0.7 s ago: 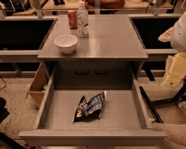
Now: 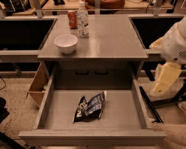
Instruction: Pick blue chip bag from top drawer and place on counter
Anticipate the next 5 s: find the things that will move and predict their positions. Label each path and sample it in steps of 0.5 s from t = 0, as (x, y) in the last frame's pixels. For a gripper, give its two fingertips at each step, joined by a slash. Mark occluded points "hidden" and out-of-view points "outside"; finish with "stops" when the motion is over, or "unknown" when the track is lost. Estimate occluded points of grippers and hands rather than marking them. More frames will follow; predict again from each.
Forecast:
blue chip bag: (90, 108) (90, 108) (90, 108) (90, 108) (89, 108) (89, 106) (90, 102) (98, 79) (110, 58) (120, 39) (120, 24)
robot gripper: (153, 95)/(150, 47) (116, 114)/(115, 72) (94, 123)/(96, 85) (84, 121)/(87, 93) (83, 114)/(85, 99) (83, 109)/(85, 101) (83, 103)/(84, 98) (91, 81)/(92, 76) (102, 60)/(102, 54) (112, 41)/(111, 35) (112, 26)/(112, 20)

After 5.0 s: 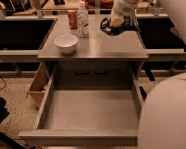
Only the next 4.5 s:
blue chip bag: (120, 24) (116, 17) (117, 19) (119, 25) (119, 29) (119, 30) (118, 35) (117, 39) stops
robot gripper: (112, 26)/(112, 20) (109, 19)/(109, 13) (110, 20)/(111, 15) (113, 26)/(113, 21) (113, 31)/(113, 26) (113, 32)/(113, 25) (112, 37)/(115, 21) (113, 40)/(116, 14) (115, 34)/(118, 8) (117, 31)/(120, 4)

